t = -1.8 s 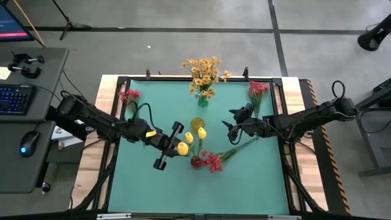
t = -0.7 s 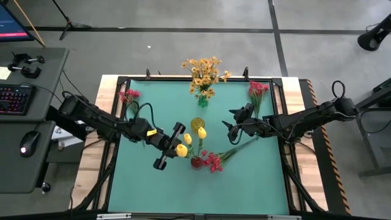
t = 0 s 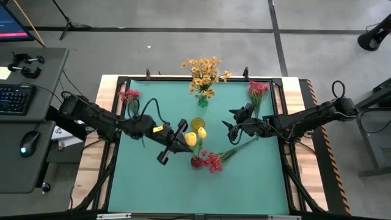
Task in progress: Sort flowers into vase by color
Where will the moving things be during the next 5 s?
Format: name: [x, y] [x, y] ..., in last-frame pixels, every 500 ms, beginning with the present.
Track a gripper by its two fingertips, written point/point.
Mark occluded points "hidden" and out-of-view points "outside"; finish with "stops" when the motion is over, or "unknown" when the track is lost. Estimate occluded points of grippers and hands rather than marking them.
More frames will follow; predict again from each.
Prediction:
yellow tulip: [192, 145] [194, 149] [197, 163] [197, 164] stops
pink flower bunch: [257, 101] [257, 101] [257, 101] [257, 101] [257, 101] [257, 101] [257, 101] [255, 102] [252, 103] [236, 108] [224, 113]
robot's left gripper: [193, 151]/[193, 151] [195, 148]/[191, 154] [195, 148]/[188, 158] [185, 143]/[179, 153] [179, 111]/[182, 120] [177, 102]/[182, 109] [178, 102]/[182, 109] [177, 102]/[182, 109] [178, 105]/[181, 112] [180, 109]/[182, 118] [180, 111]/[182, 120]
robot's right gripper: [222, 121]/[229, 111] [222, 121]/[229, 111] [222, 121]/[229, 111] [223, 121]/[229, 111] [223, 121]/[230, 112] [244, 105]/[255, 102] [254, 103]/[264, 102] [252, 105]/[261, 103] [253, 105]/[254, 105] [234, 104]/[234, 104] [218, 123]/[218, 123]

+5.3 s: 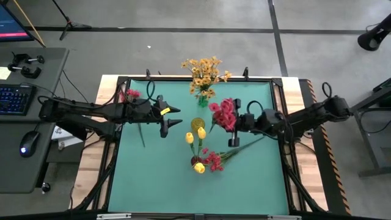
pink flower bunch: [223, 116] [214, 110] [209, 106] [208, 105] [207, 104] [211, 106] [216, 109] stops
robot's right gripper: [214, 120]/[214, 120] [206, 114]/[206, 114] [202, 111]/[202, 111] [199, 112]/[199, 111] [200, 110]/[202, 104] [210, 116]/[214, 104] [223, 126]/[226, 115] [230, 144]/[232, 135] [231, 162]/[231, 151] stops

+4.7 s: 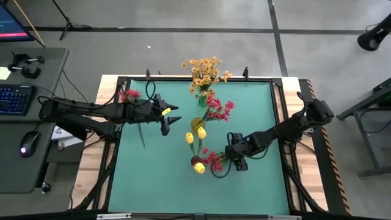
pink flower bunch: [216, 111] [216, 111] [216, 111] [216, 111] [215, 110] [214, 109] [214, 106] [213, 103] [214, 102] [216, 102] [222, 103]
pink flower bunch: [225, 156] [224, 153] [233, 144] [214, 134] [199, 128] [198, 131] [199, 122] [199, 113] [199, 112] [200, 115] [206, 119]
robot's right gripper: [232, 160]/[231, 149] [231, 155]/[231, 153] [240, 146]/[240, 146] [222, 138]/[222, 138] [208, 131]/[208, 131] [200, 134]/[200, 134] [201, 123]/[201, 123] [196, 115]/[196, 115] [194, 114]/[194, 114] [193, 121]/[194, 113] [201, 127]/[203, 112]

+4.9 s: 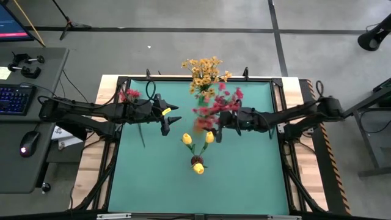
yellow tulip: [206, 143] [206, 143] [206, 144] [207, 145] [210, 152] [211, 157] stops
pink flower bunch: [222, 103] [222, 104] [221, 106] [219, 109] [218, 112] stops
pink flower bunch: [206, 119] [202, 121] [197, 123] [193, 122] [190, 121] [190, 121] [190, 120] [189, 120] [189, 120] [190, 120] [192, 118]
robot's left gripper: [178, 108]/[181, 117] [178, 108]/[181, 117] [179, 108]/[181, 116] [178, 108]/[181, 116] [178, 108]/[181, 116] [178, 108]/[181, 116] [178, 108]/[181, 116] [175, 111]/[177, 120] [187, 121]/[187, 130] [199, 119]/[199, 128] [206, 117]/[206, 124]
robot's right gripper: [200, 126]/[202, 111] [201, 129]/[202, 114] [201, 134]/[200, 119] [203, 141]/[200, 126] [211, 154]/[203, 142] [211, 151]/[202, 136] [207, 145]/[200, 130] stops

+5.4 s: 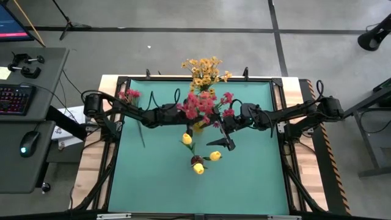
pink flower bunch: [217, 109] [216, 108] [215, 110] [212, 116] [213, 113] stops
pink flower bunch: [195, 110] [195, 109] [196, 111] [196, 118] [193, 124] stops
pink flower bunch: [133, 109] [133, 109] [133, 109] [133, 109] [133, 109] [133, 109] [133, 109] [133, 109] [136, 109] [150, 101] [163, 97]
robot's left gripper: [205, 117]/[205, 118] [205, 117]/[205, 117] [205, 120]/[205, 120] [201, 118]/[201, 125] [190, 118]/[190, 127] [174, 106]/[177, 115] [142, 102]/[150, 106] [130, 111]/[139, 111] [133, 113]/[139, 113] [147, 107]/[147, 107] [174, 96]/[174, 96]
robot's right gripper: [207, 144]/[200, 129] [219, 138]/[212, 121] [227, 130]/[222, 112] [226, 131]/[222, 112] [226, 131]/[221, 113] [225, 127]/[222, 109] [220, 120]/[220, 103] [214, 116]/[217, 100] stops

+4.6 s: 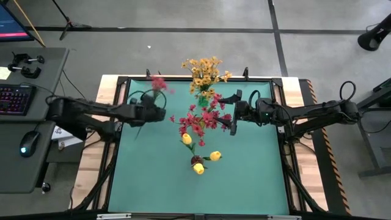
pink flower bunch: [153, 99] [165, 97] [177, 94] [188, 91] [198, 91] [204, 94] [205, 97] [205, 98] stops
robot's left gripper: [152, 102]/[152, 102] [173, 101]/[173, 101] [174, 105]/[174, 105] [189, 98]/[189, 98] [205, 101]/[205, 101] [207, 104]/[207, 104] [205, 109]/[205, 109] [205, 108]/[205, 108] [202, 103]/[201, 110] [193, 103]/[192, 109] [188, 90]/[188, 96]
robot's right gripper: [213, 117]/[216, 102] [213, 117]/[216, 102] [213, 117]/[216, 102] [213, 117]/[216, 102] [213, 118]/[216, 103] [214, 118]/[217, 104] [214, 118]/[217, 104] [214, 118]/[217, 103] [214, 118]/[217, 103] [214, 118]/[216, 103] [222, 114]/[225, 99]

